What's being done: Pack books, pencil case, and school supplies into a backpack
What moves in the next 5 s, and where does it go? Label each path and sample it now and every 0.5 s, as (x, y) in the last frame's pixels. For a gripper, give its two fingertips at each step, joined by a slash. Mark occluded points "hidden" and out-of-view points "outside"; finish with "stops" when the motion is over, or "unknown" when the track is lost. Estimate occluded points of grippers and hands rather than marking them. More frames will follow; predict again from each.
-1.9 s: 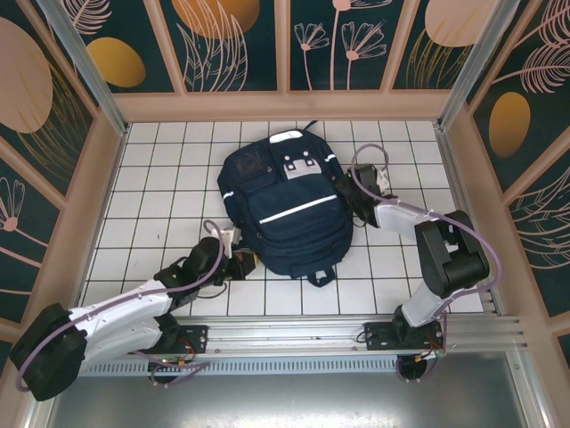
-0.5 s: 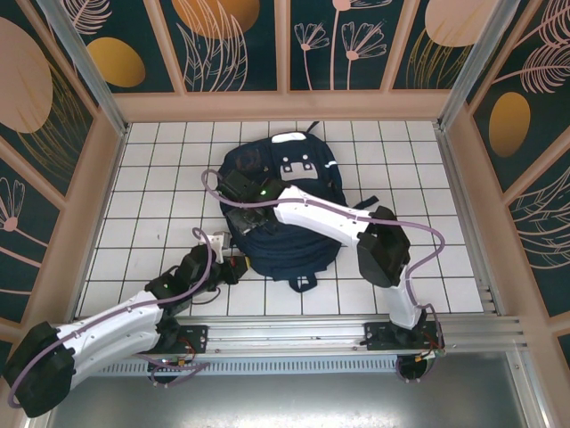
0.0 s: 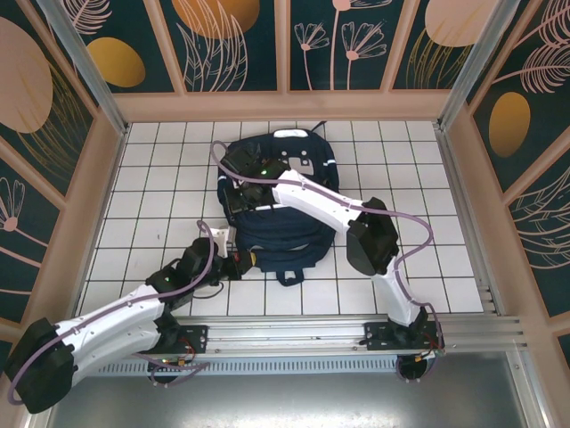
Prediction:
navy blue backpack: (280, 201) (274, 193) (272, 193) (270, 193) (269, 193) (274, 199) (278, 195) (276, 194) (273, 195) (262, 202) (264, 201)
robot's left gripper: (255, 257)/(255, 257) (260, 252)/(260, 252) (276, 253)/(276, 253) (251, 253)/(251, 253) (257, 257)/(257, 257) (279, 260)/(279, 260) (259, 239)/(260, 239) (240, 241)/(241, 241) (235, 248)/(235, 248) stops
robot's right gripper: (237, 204)/(237, 204) (227, 189)/(227, 189) (209, 179)/(232, 182) (320, 158)/(340, 168) (322, 182)/(323, 183) (328, 188)/(328, 188) (330, 203)/(330, 203) (312, 201)/(333, 202) (268, 172)/(284, 167) (251, 181)/(261, 175) (261, 165)/(277, 156)

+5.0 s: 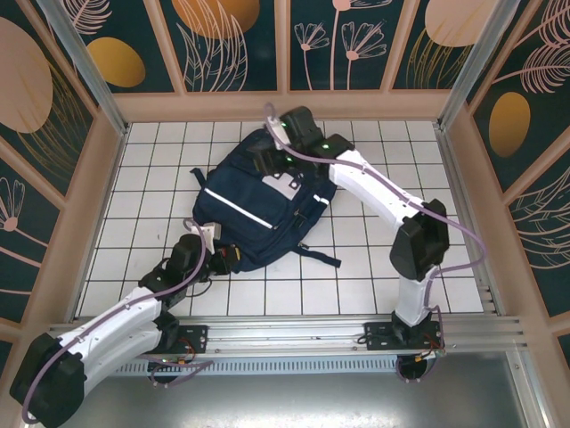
navy blue backpack: (264, 201) (261, 195) (262, 197) (266, 191) (267, 186) (272, 178) (273, 173) (273, 173) (274, 173) (276, 172) (288, 171)
robot's left gripper: (238, 251)/(238, 251) (223, 244)/(223, 244) (226, 250)/(227, 249) (237, 252)/(238, 252) (245, 253)/(245, 253) (264, 244)/(266, 244) (271, 249)/(281, 252) (254, 227)/(272, 231) (216, 219)/(230, 208) (230, 205)/(231, 204) (252, 203)/(253, 203)
robot's right gripper: (259, 165)/(276, 155) (218, 221)/(234, 201) (224, 221)/(226, 218) (227, 209)/(227, 209) (226, 200)/(227, 200) (234, 187)/(234, 187) (233, 174)/(233, 174) (268, 155)/(287, 156) (289, 189)/(305, 191) (280, 227)/(290, 225) (274, 238)/(284, 230)

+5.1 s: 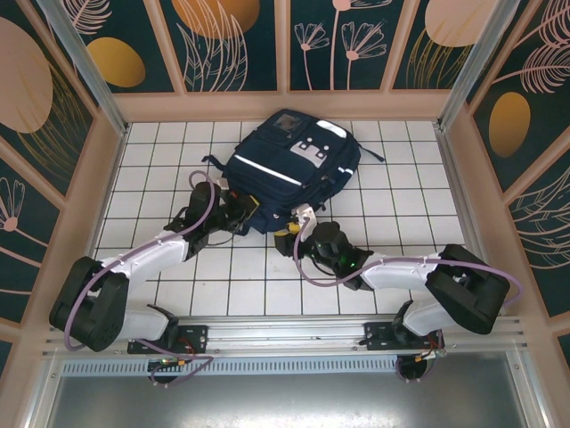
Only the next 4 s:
navy blue backpack: (290, 170) (294, 170) (293, 170) (289, 175) (296, 185) (297, 190) (298, 194) stops
robot's left gripper: (258, 203)/(258, 202) (269, 204)/(270, 203) (262, 204)/(262, 204) (251, 209)/(251, 209) (291, 241)/(294, 240) (289, 230)/(313, 239) (157, 205)/(191, 199) (146, 209)/(176, 199) (154, 196)/(185, 191)
robot's right gripper: (275, 235)/(286, 227) (291, 225)/(293, 224) (303, 221)/(303, 221) (319, 221)/(332, 218) (350, 195)/(374, 195) (361, 189)/(394, 192) (400, 202)/(431, 212) (385, 201)/(414, 204) (383, 194)/(414, 196)

